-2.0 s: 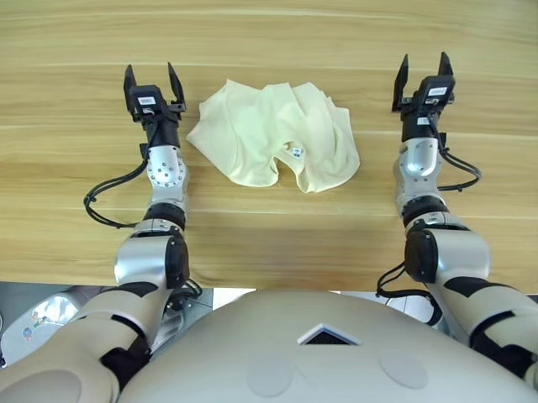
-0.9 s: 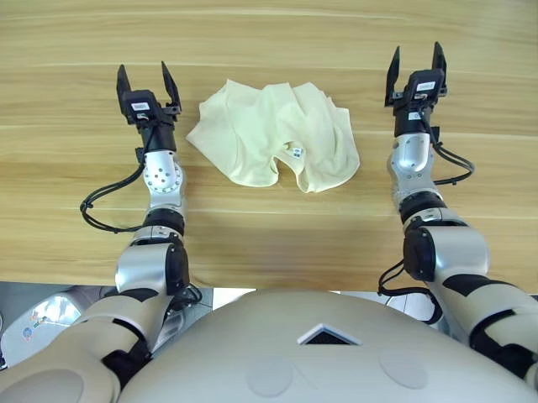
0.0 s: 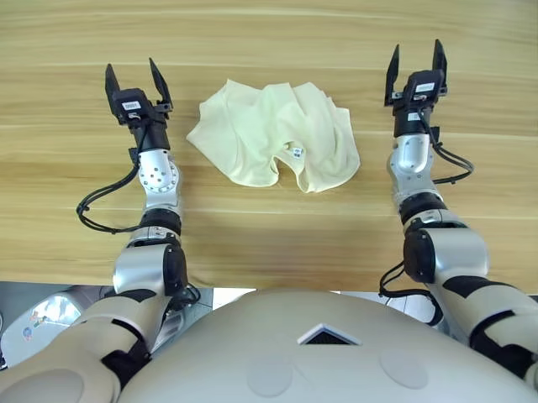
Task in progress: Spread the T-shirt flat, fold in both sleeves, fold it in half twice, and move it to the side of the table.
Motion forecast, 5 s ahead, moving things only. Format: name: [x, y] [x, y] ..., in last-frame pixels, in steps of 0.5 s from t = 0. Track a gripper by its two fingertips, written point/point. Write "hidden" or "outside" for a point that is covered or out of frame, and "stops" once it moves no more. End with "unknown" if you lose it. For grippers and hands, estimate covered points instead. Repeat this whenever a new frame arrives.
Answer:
pale yellow T-shirt: [276, 135] [276, 135] [276, 135] [276, 135] [276, 135] [276, 135] [276, 135] [276, 135] [280, 136] [324, 167] [301, 55]
left gripper: [109, 64]/[150, 58] [186, 91]/[228, 129] [212, 159]/[217, 187] [224, 157]/[220, 182] [237, 155]/[231, 177] [235, 153]/[231, 174] [235, 162]/[232, 170] [235, 162]/[233, 169] [239, 160]/[236, 165] [174, 162]/[175, 167] outside
right gripper: [398, 44]/[437, 39] [406, 117]/[446, 89] [380, 187]/[394, 160] [372, 191]/[382, 164] [363, 189]/[371, 162] [350, 183]/[357, 156] [343, 179]/[350, 154] [351, 162]/[350, 156] [365, 157]/[363, 152] [488, 160]/[491, 154] outside

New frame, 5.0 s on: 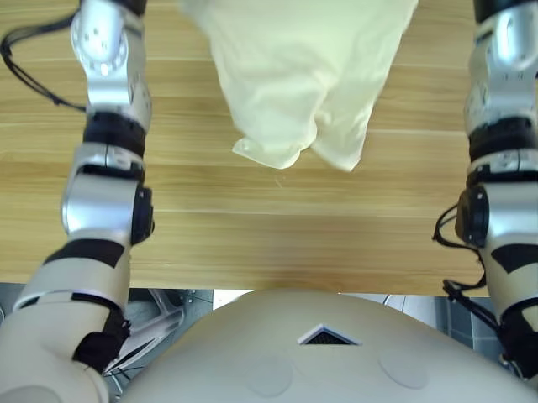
pale yellow T-shirt: [301, 55] [311, 5] [303, 47] [295, 88] [288, 130] [296, 132] [303, 134] stops
left gripper: outside outside outside outside [113, 110]/[172, 139] [111, 114]/[169, 138] [102, 120]/[160, 142] [89, 135]/[139, 163] [165, 148]/[173, 182] [186, 142]/[191, 175] [194, 147]/[197, 169]
right gripper: outside [419, 12]/[427, 5] [412, 53]/[424, 41] [405, 95]/[422, 77] [398, 137]/[419, 113] [395, 138]/[417, 116] [403, 126]/[428, 105] [441, 74]/[479, 56] [434, 80]/[472, 62] [437, 85]/[474, 68] [440, 88]/[478, 72]

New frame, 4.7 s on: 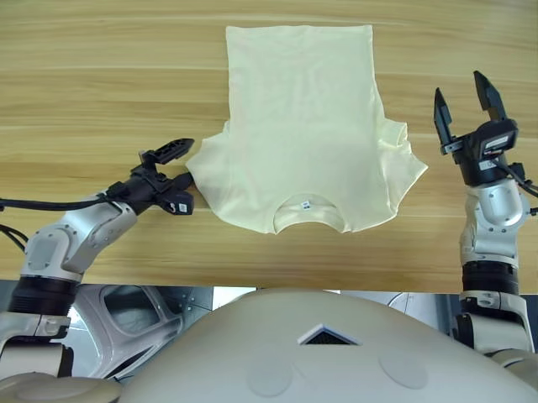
left gripper: [194, 140]/[198, 172] [195, 151]/[197, 167] [196, 157]/[196, 162] [203, 147]/[203, 152] [229, 155]/[231, 164] [256, 163]/[258, 176] [159, 107]/[185, 122] [149, 95]/[178, 113] [215, 119]/[230, 144] [232, 113]/[244, 137] [207, 84]/[228, 107]
right gripper: [438, 87]/[475, 71] [442, 89]/[480, 72] [445, 90]/[484, 74] [447, 91]/[486, 76] [444, 93]/[482, 78] [441, 95]/[478, 80] [437, 95]/[473, 80] [433, 97]/[469, 81] [430, 98]/[467, 83] [430, 97]/[467, 82] [433, 128]/[462, 112]

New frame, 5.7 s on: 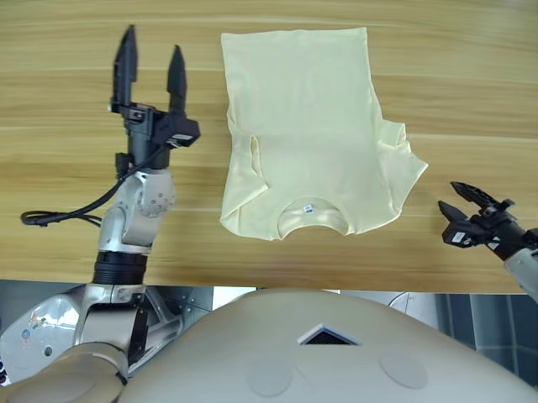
left gripper: [132, 24]/[177, 44] [107, 30]/[157, 45] [106, 33]/[156, 48] [114, 35]/[163, 51] [114, 33]/[163, 49] [115, 39]/[162, 55] [123, 46]/[168, 61] [129, 48]/[172, 64] [143, 55]/[183, 73] [185, 158]/[194, 181] [209, 175]/[211, 198]
right gripper: [439, 201]/[451, 182] [422, 178]/[435, 159] [414, 165]/[423, 149] [417, 157]/[420, 147] [422, 152]/[422, 146] [403, 151]/[403, 145] [381, 156]/[381, 151] [367, 157]/[372, 152] [378, 137]/[406, 111] [431, 176]/[450, 157] [414, 191]/[426, 170]

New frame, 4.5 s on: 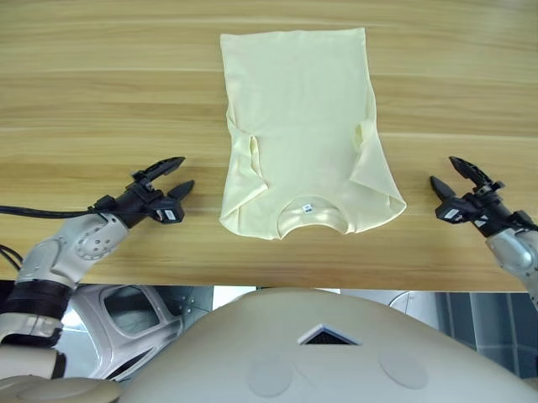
pale yellow T-shirt: [303, 134] [303, 134] [303, 134] [303, 134] [303, 143] [300, 158] [293, 144] [290, 115] [287, 100] [287, 94] [288, 92]
left gripper: [185, 158]/[194, 181] [209, 175]/[211, 198] [233, 191]/[228, 215] [246, 202]/[239, 219] [243, 213]/[239, 219] [241, 216]/[237, 222] [231, 162]/[228, 170] [217, 97]/[218, 107] [211, 57]/[213, 67] [191, 42]/[200, 49] [160, 42]/[181, 41]
right gripper: [431, 176]/[450, 157] [414, 191]/[426, 170] [398, 205]/[403, 183] [387, 210]/[387, 195] [382, 219]/[379, 214] [373, 229]/[371, 224] [365, 196]/[361, 190] [359, 121]/[357, 112] [361, 71]/[361, 62] [343, 63]/[348, 50] [311, 62]/[322, 43]

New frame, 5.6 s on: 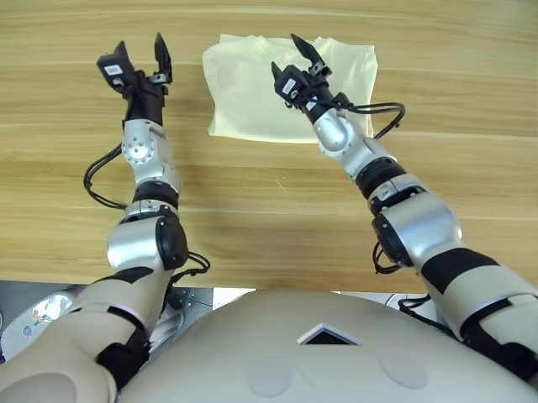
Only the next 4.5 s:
pale yellow T-shirt: [289, 89] [317, 139] [364, 161] [384, 155] [331, 135] [311, 163] stops
left gripper: [123, 41]/[159, 33] [126, 34]/[164, 26] [191, 52]/[223, 59] [342, 115]/[352, 149] [262, 95]/[286, 123] [266, 164]/[293, 186] [173, 84]/[221, 120] [217, 193]/[215, 218] [252, 200]/[249, 220] [263, 204]/[260, 215]
right gripper: [272, 61]/[291, 34] [309, 145]/[315, 121] [391, 135]/[409, 117] [485, 18]/[532, 15] [458, 49]/[502, 40] [438, 74]/[480, 59] [401, 156]/[429, 134] [358, 237]/[366, 215] [352, 236]/[357, 214] [348, 233]/[350, 220]

